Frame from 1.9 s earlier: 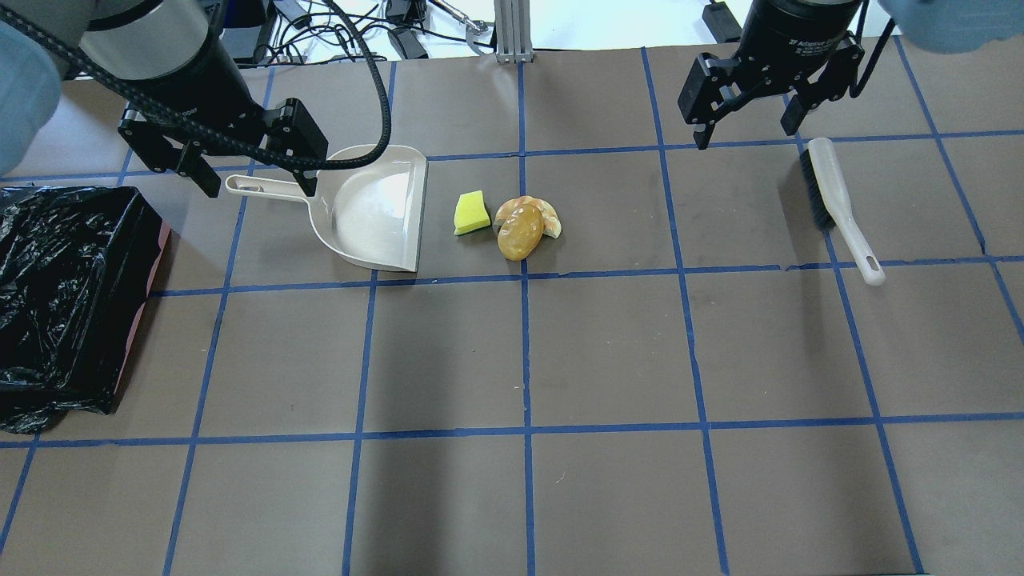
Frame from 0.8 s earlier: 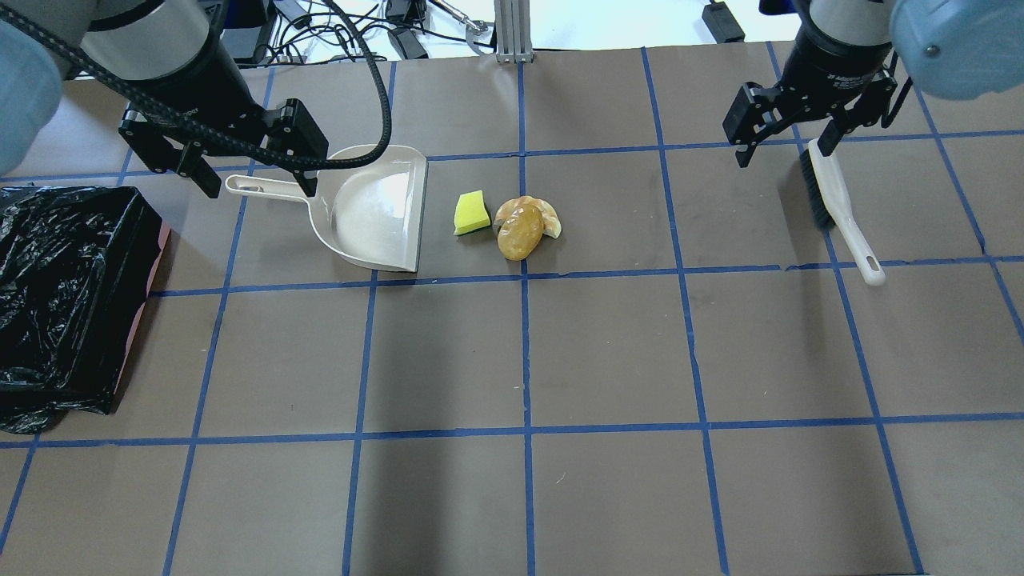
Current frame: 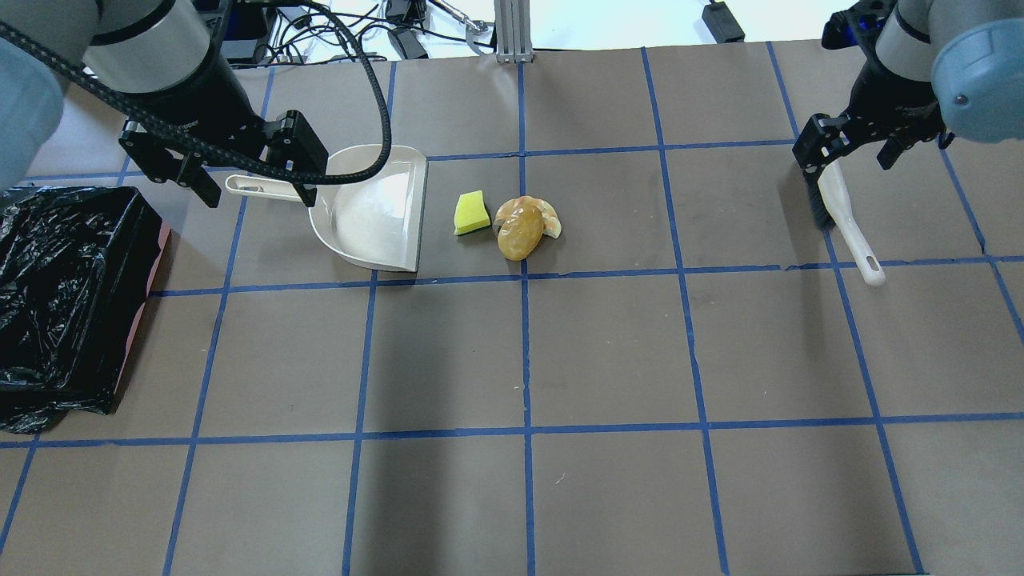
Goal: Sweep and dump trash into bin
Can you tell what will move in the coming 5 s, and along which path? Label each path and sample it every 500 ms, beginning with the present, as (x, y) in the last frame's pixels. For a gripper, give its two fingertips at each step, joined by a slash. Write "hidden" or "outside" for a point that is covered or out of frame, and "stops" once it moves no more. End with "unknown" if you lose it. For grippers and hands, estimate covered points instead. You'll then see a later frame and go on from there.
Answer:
white hand brush with black bristles: (838, 205) (838, 205) (838, 205) (838, 205) (838, 205) (838, 205) (838, 205) (840, 202) (801, 174) (729, 193) (678, 211)
robot's left gripper: (223, 202)/(311, 200) (223, 200)/(311, 198) (223, 199)/(311, 197) (223, 199)/(311, 197) (223, 199)/(311, 197) (223, 199)/(311, 197) (223, 199)/(311, 197) (223, 198)/(311, 197) (222, 198)/(309, 197) (221, 196)/(308, 195) (251, 177)/(324, 184)
robot's right gripper: (810, 179)/(878, 165) (812, 178)/(878, 165) (810, 190)/(873, 178) (844, 225)/(905, 220) (841, 250)/(889, 246) (839, 253)/(881, 250) (842, 254)/(874, 252) (850, 250)/(868, 249) (816, 223)/(833, 221) (732, 236)/(750, 235) (668, 264)/(687, 264)

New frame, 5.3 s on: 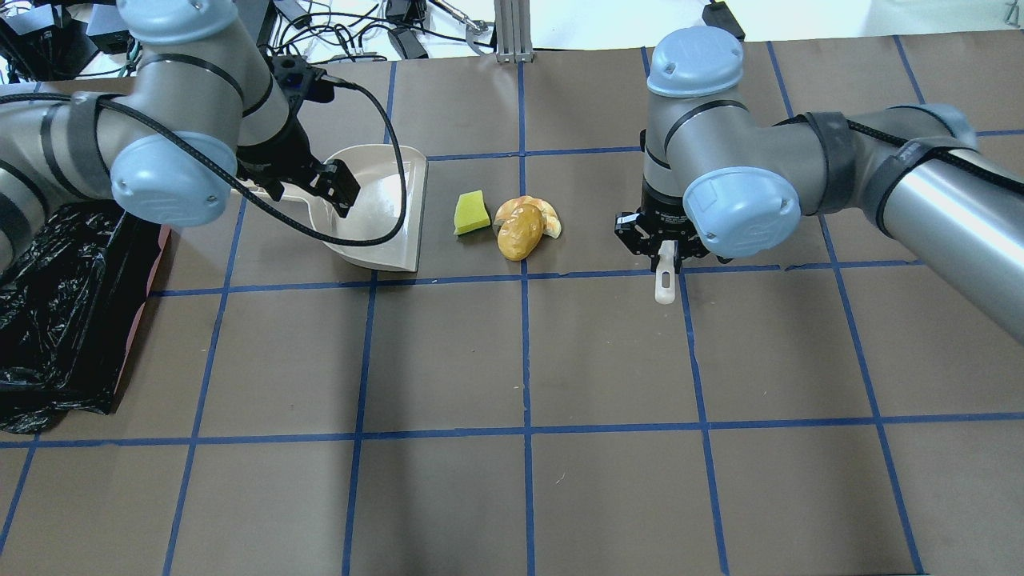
white hand brush with black bristles: (661, 219) (650, 218) (639, 217) (628, 216) (605, 227) (587, 235) (574, 237) (557, 243) (541, 246) (521, 244) (500, 242)
yellow sponge piece: (470, 213) (470, 213) (470, 213) (470, 213) (470, 213) (470, 213) (470, 213) (470, 213) (468, 212) (459, 207) (449, 201)
golden brown bread roll: (518, 234) (518, 234) (518, 234) (518, 234) (518, 234) (518, 234) (518, 234) (518, 234) (515, 233) (497, 233) (480, 232)
pale curved croissant: (531, 213) (531, 213) (531, 213) (531, 213) (531, 213) (531, 213) (531, 213) (529, 213) (523, 214) (507, 214) (491, 213)
robot's left gripper: (284, 197)/(344, 212) (292, 194)/(320, 235) (294, 172)/(293, 219) (291, 175)/(280, 220) (285, 183)/(274, 226) (282, 177)/(273, 220) (281, 190)/(278, 206) (281, 189)/(278, 205) (277, 193)/(274, 208) (277, 195)/(274, 211) (285, 191)/(282, 206)
robot's right gripper: (655, 268)/(674, 269) (633, 275)/(651, 276) (626, 263)/(644, 264) (624, 265)/(642, 267) (601, 278)/(619, 280) (584, 287)/(601, 289) (573, 288)/(590, 291) (547, 298)/(564, 302) (537, 302)/(554, 306) (531, 302)/(548, 305) (497, 297)/(514, 300)

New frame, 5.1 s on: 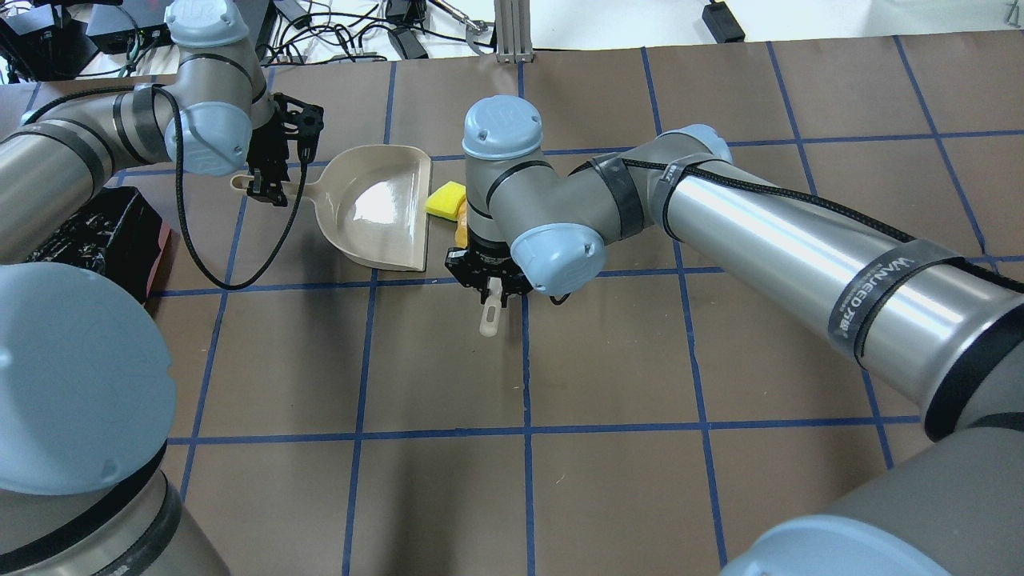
white hand brush with black bristles: (494, 242) (459, 238) (419, 234) (400, 223) (468, 187) (612, 146) (754, 137) (820, 159) (827, 177) (824, 182) (822, 188)
beige plastic dustpan: (358, 205) (360, 205) (359, 205) (358, 204) (356, 197) (330, 182) (250, 176) (129, 198) (32, 233) (20, 243) (7, 253)
yellow sponge piece: (446, 200) (414, 191) (381, 185) (365, 182) (364, 177) (337, 162) (260, 156) (140, 175) (34, 204) (21, 217) (9, 230)
golden brown bread roll: (475, 232) (438, 227) (397, 226) (376, 227) (374, 224) (346, 213) (261, 210) (130, 235) (24, 269) hidden hidden
pale curved croissant: (486, 213) (456, 211) hidden hidden (392, 195) (366, 183) (288, 176) (164, 198) (60, 232) (71, 239) (82, 246)
robot's left gripper: (286, 190)/(283, 206) (287, 191)/(284, 206) (286, 191)/(282, 206) (285, 190)/(282, 206) (284, 189)/(281, 205) (259, 185)/(257, 201) (181, 181)/(177, 199) (16, 215)/(8, 234) outside outside outside
robot's right gripper: (487, 299)/(503, 302) (450, 295)/(466, 298) (403, 291)/(420, 293) (387, 281)/(405, 282) (448, 248)/(465, 248) (610, 190)/(629, 190) (778, 178)/(796, 178) (835, 212)/(852, 211) (832, 230)/(849, 229) stops

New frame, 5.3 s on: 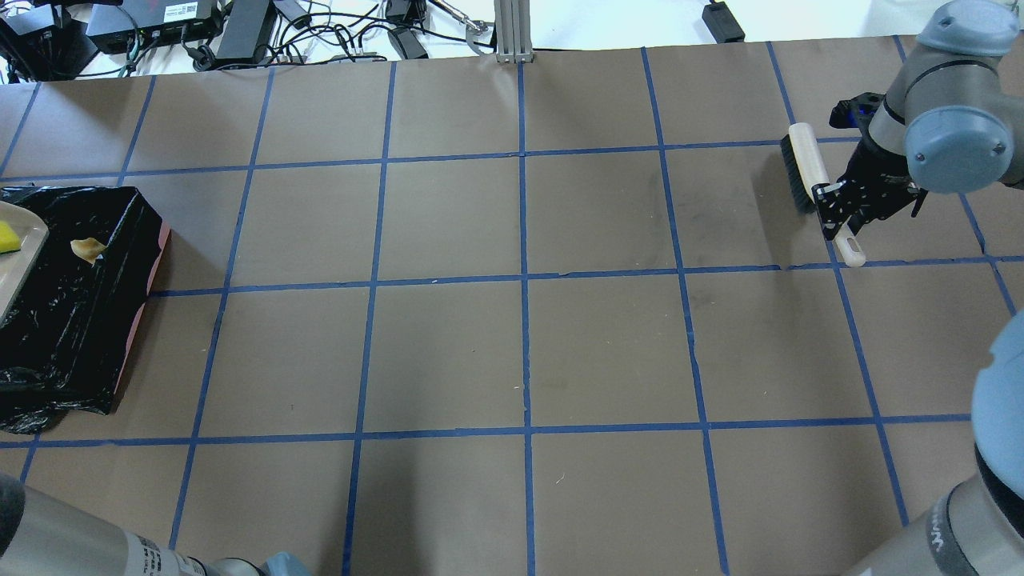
beige plastic dustpan: (0, 259) (0, 246) (0, 232) (0, 217) (2, 190) (100, 186) (216, 188) (333, 189) (362, 187) stops
yellow sponge piece: (2, 237) (0, 222) (24, 247) (43, 277) (43, 277) hidden hidden hidden hidden hidden hidden
robot's left gripper: outside outside outside outside outside (0, 132)/outside (206, 149)/(199, 166) (286, 167)/(280, 182) (293, 167)/(288, 182) (296, 180)/(292, 195) (289, 182)/(286, 197)
robot's right gripper: (828, 237)/(844, 236) (826, 239)/(843, 238) (825, 240)/(846, 240) (822, 231)/(852, 230) (804, 175)/(860, 171) (717, 154)/(790, 145) (717, 159)/(803, 150) (717, 167)/(803, 157) (709, 149)/(792, 140) stops

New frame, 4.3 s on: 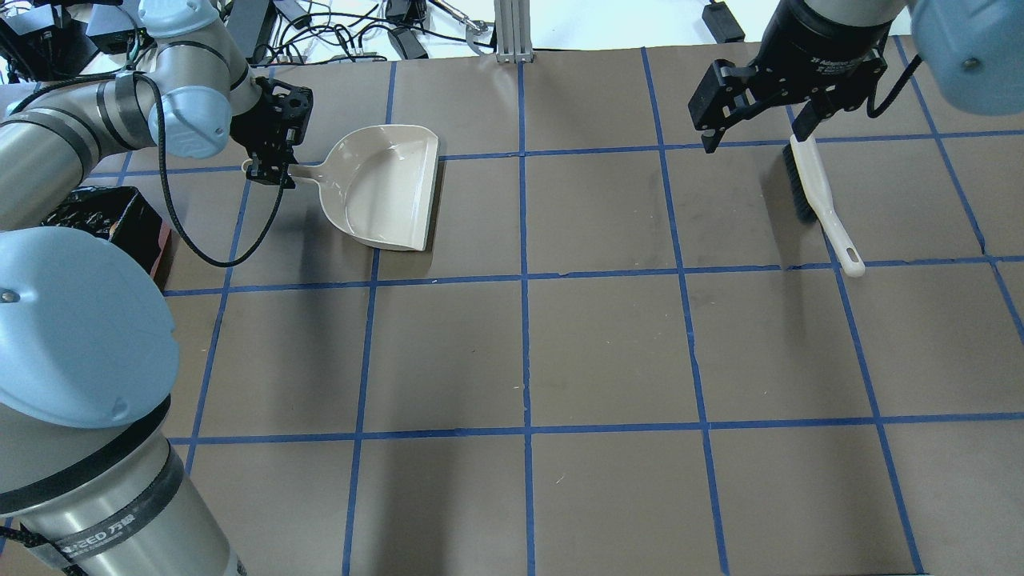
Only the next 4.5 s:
robot's left gripper: (296, 174)/(292, 189) (290, 182)/(286, 197) (290, 183)/(286, 198) (292, 183)/(289, 198) (293, 173)/(286, 202) (273, 148)/(273, 183) (234, 132)/(271, 168) (210, 171)/(287, 178) (213, 224)/(298, 220) (210, 219)/(294, 213)

